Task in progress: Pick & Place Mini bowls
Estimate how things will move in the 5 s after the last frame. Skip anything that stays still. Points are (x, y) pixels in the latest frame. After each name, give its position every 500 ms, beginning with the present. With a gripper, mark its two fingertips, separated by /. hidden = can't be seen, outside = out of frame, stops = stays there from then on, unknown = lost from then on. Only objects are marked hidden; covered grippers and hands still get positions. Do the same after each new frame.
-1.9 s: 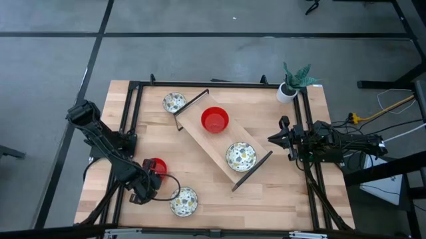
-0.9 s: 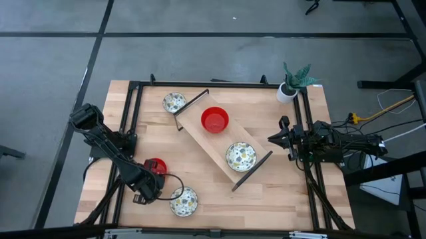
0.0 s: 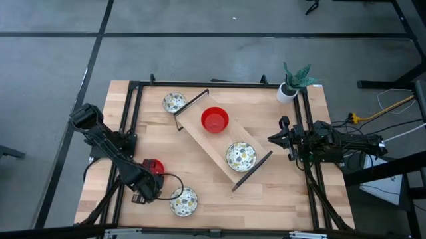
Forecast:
red mini bowl: (152, 171) (154, 168) (158, 154) (171, 136) (183, 121) (194, 117) (205, 113) (212, 112) (212, 113) (213, 115) (214, 119)
robot's left gripper: (148, 185)/(148, 186) (149, 182)/(149, 183) (152, 169)/(152, 169) (168, 150)/(168, 151) (181, 133)/(181, 133) (198, 120)/(198, 120) (205, 123)/(205, 123) (208, 126)/(208, 126) stops

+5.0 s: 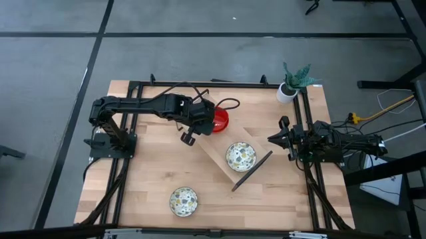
robot's left gripper: (208, 126)/(206, 128) (208, 124)/(206, 129) (209, 120)/(207, 126) (194, 110)/(193, 116) (180, 103)/(180, 109) (170, 110)/(170, 115) (173, 129)/(174, 135) (172, 154)/(172, 160) (173, 176)/(173, 182) (176, 189)/(177, 196) (175, 192)/(177, 203)

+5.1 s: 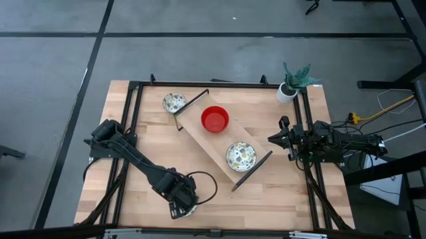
patterned bowl with yellow outside: (184, 202) (184, 202) (184, 202) (184, 202) (184, 202) (184, 202) (182, 204) (182, 204) (190, 196) (202, 185) (216, 169)
robot's left gripper: (176, 192)/(178, 202) (182, 186)/(185, 195) (180, 184)/(182, 194) (176, 183)/(179, 193) (179, 185)/(181, 193) (179, 188)/(180, 191) (178, 191)/(178, 192) (178, 192)/(178, 192) (184, 187)/(184, 187) (196, 173)/(196, 173) (210, 158)/(210, 158)

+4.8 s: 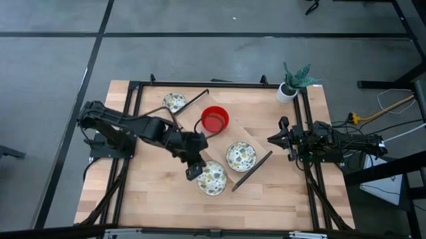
patterned bowl with yellow outside: (211, 178) (224, 156) (231, 147) (236, 150) (240, 153) (240, 152) (244, 146) (232, 134) (216, 116) (213, 99) (214, 84)
robot's left gripper: (205, 165)/(205, 165) (214, 146)/(214, 146) (221, 139)/(221, 139) (227, 142)/(227, 142) (230, 146)/(230, 146) (230, 143)/(230, 143) (237, 140)/(237, 140) (225, 133)/(225, 133) (202, 108)/(202, 108) (197, 91)/(197, 91) (194, 70)/(194, 70)
robot's right gripper: (268, 141)/(267, 140) (268, 141)/(267, 140) (268, 141)/(267, 140) (268, 141)/(267, 140) (268, 141)/(267, 140) (268, 141)/(267, 140) (268, 141)/(267, 140) (267, 142)/(267, 140) (267, 142)/(267, 140) (267, 141)/(267, 140) (272, 127)/(271, 126)

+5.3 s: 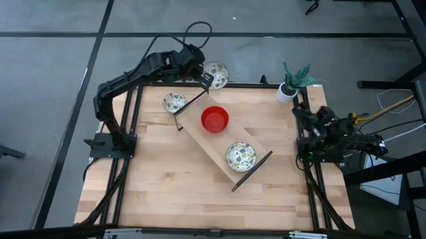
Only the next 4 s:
patterned bowl with yellow outside: (214, 76) (219, 77) (221, 73) (225, 71) (229, 70) (232, 70) (233, 70) stops
robot's left gripper: (202, 71)/(202, 71) (207, 72)/(207, 72) (208, 68)/(208, 68) (213, 63)/(213, 63) (215, 65)/(215, 65) (218, 65)/(218, 65) (219, 66)/(219, 66) (219, 66)/(219, 66) (221, 68)/(223, 71)
robot's right gripper: (293, 112)/(292, 110) (294, 95)/(294, 92) (267, 91)/(272, 83) (244, 82)/(254, 75) (238, 78)/(248, 72) (240, 72)/(251, 68) (241, 72)/(247, 69) (244, 70)/(246, 69) (245, 70)/(245, 69)

